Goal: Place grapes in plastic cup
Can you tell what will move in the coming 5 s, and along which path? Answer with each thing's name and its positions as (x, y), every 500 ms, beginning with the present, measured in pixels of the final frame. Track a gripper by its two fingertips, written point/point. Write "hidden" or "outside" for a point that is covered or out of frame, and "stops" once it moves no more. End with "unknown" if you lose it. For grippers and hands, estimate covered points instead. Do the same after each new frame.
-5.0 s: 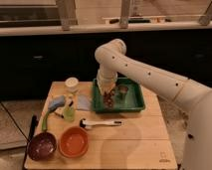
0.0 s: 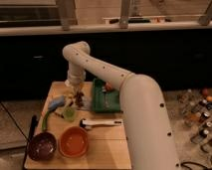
bunch of dark red grapes: (79, 99) (79, 99) (79, 100) (79, 100) (79, 101) (79, 101) (79, 102) (78, 101) (72, 97) (70, 96) (66, 98)
robot's right gripper: (78, 95)/(75, 97) (78, 96)/(74, 98) (77, 97)/(75, 98) (78, 97)/(75, 98) (78, 97)/(76, 98) (78, 97)/(76, 99) (79, 98)/(76, 99) (78, 98)/(77, 98) (70, 92)/(69, 92) (67, 91)/(66, 92) (64, 93)/(60, 96)

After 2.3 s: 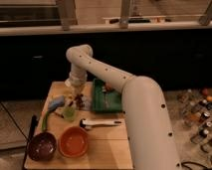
bunch of dark red grapes: (79, 101) (79, 102) (79, 102) (74, 98) (71, 96) (68, 97) (66, 99) (68, 106) (81, 110) (89, 110) (90, 109)
green plastic cup: (69, 113) (69, 113) (69, 113) (69, 113) (69, 113) (69, 113) (69, 113) (69, 114) (75, 114) (79, 114) (79, 114)
robot's right gripper: (78, 97)/(76, 98) (78, 98)/(76, 99) (79, 98)/(77, 99) (73, 94)/(72, 94) (69, 91)/(67, 92) (64, 93)/(63, 94) (65, 92)/(56, 100) (69, 89)/(50, 104) (69, 88)/(50, 103) (67, 86)/(48, 101) (67, 86)/(49, 101)

